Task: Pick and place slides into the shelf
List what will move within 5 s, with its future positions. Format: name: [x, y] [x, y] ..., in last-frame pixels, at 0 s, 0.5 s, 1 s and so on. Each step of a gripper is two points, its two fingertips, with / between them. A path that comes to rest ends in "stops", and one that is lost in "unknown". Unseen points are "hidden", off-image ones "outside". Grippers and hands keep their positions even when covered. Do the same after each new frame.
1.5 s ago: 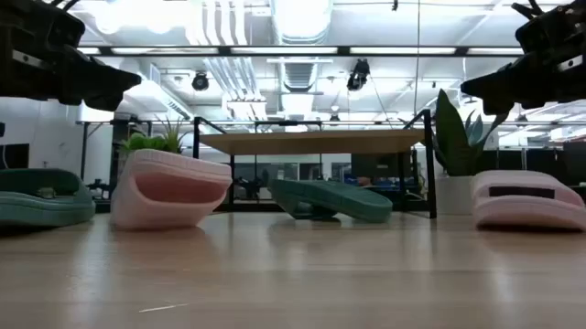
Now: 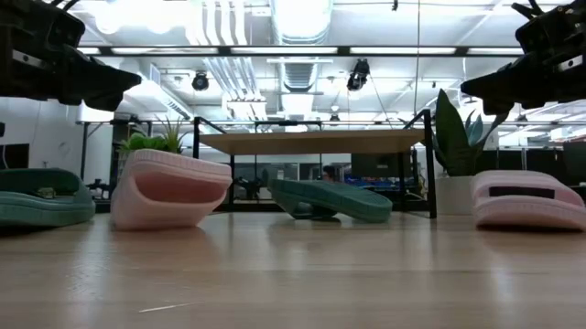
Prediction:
robot's left gripper: [136, 86]/[136, 86] [136, 86]/[136, 86] [136, 86]/[136, 86] [136, 86]/[136, 86] [136, 86]/[136, 86] [136, 86]/[136, 86] [136, 86]/[136, 86] [136, 86]/[136, 86] [136, 86]/[136, 86] [137, 81]/[137, 81] [139, 45]/[139, 45]
robot's right gripper: [461, 88]/[461, 88] [461, 88]/[461, 88] [461, 88]/[461, 88] [461, 88]/[461, 88] [461, 88]/[461, 88] [461, 88]/[461, 88] [461, 88]/[461, 88] [461, 88]/[461, 88] [461, 88]/[461, 88] [461, 87]/[461, 87] [465, 23]/[465, 23]

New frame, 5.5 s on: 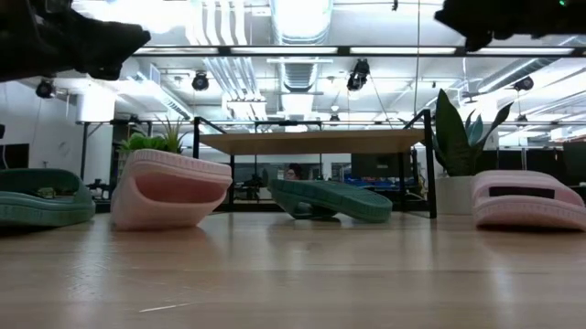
pink slide sandal: [529, 199] [529, 199] [529, 199] [529, 199] [529, 199] [529, 199] [529, 199] [528, 199] [527, 196] [513, 165] [473, 123]
robot's right gripper: [441, 9]/[433, 18] [433, 33]/[428, 44] [464, 42]/[454, 56] [483, 49]/[471, 54] [535, 148]/[520, 130] [536, 174]/[525, 153] [528, 194]/[519, 172] [520, 198]/[514, 176] [514, 189]/[513, 184] [502, 142]/[502, 141] [465, 68]/[465, 68]

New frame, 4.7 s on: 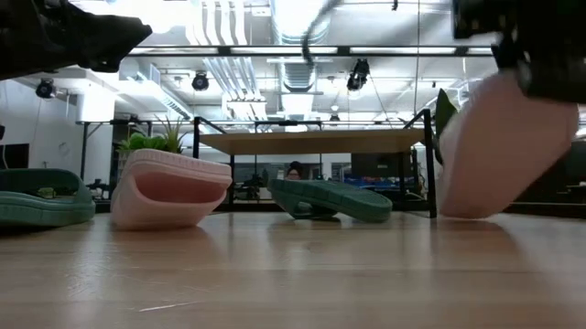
pink slide sandal: [504, 146] [453, 108] [403, 69] [364, 45] [372, 77] [379, 102] [386, 112] [387, 113] [377, 97] [366, 76] [375, 92]
robot's right gripper: [487, 115]/[487, 115] [438, 28]/[438, 28] outside [368, 28]/[368, 27] [376, 64]/[376, 64] [377, 83]/[377, 83] [384, 100]/[384, 99] [381, 100]/[381, 100] [378, 94]/[378, 94] [368, 62]/[368, 62] [374, 81]/[374, 80]

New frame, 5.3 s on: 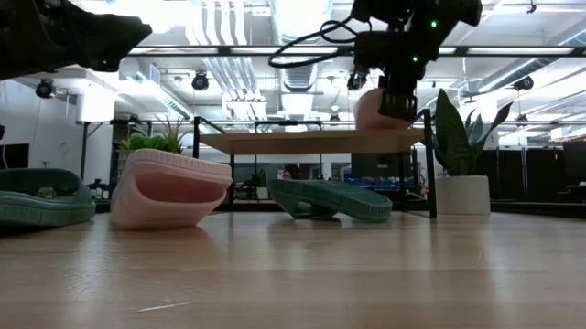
robot's left gripper: [153, 34]/[144, 29] [153, 34]/[144, 29] [153, 34]/[144, 29] [153, 35]/[145, 30] [153, 36]/[145, 31] [153, 36]/[145, 31] [153, 36]/[145, 31] [153, 36]/[145, 31] [157, 24]/[148, 18] [201, 22]/[184, 16] [191, 12]/outside
robot's right gripper: [381, 99]/[381, 99] [385, 104]/[385, 103] [379, 108]/[379, 108] [373, 107]/[374, 97] [383, 106]/[381, 96] [391, 107]/[388, 97] [392, 97]/[390, 89] [374, 34]/[375, 37] outside outside [418, 16]/[426, 8]

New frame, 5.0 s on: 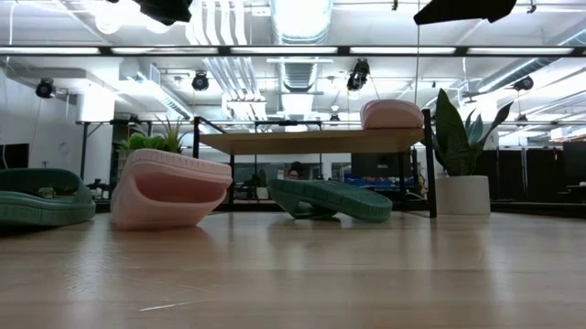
pink slide sandal: [170, 189] [170, 189] [170, 189] [170, 189] [170, 189] [172, 187] [163, 173] [198, 71] [233, 17] hidden hidden
robot's left gripper: [187, 13]/outside [181, 32]/[161, 31] [189, 92]/[166, 106] [189, 114]/[143, 145] [189, 153]/[154, 189] [195, 155]/[175, 183] [182, 153]/[179, 157] outside outside outside outside
robot's right gripper: [418, 16]/[426, 9] [416, 18]/[424, 10] [417, 22]/[424, 13] [417, 22]/[424, 13] [418, 22]/[425, 13] [418, 23]/[425, 13] [418, 22]/[425, 13] outside outside outside outside

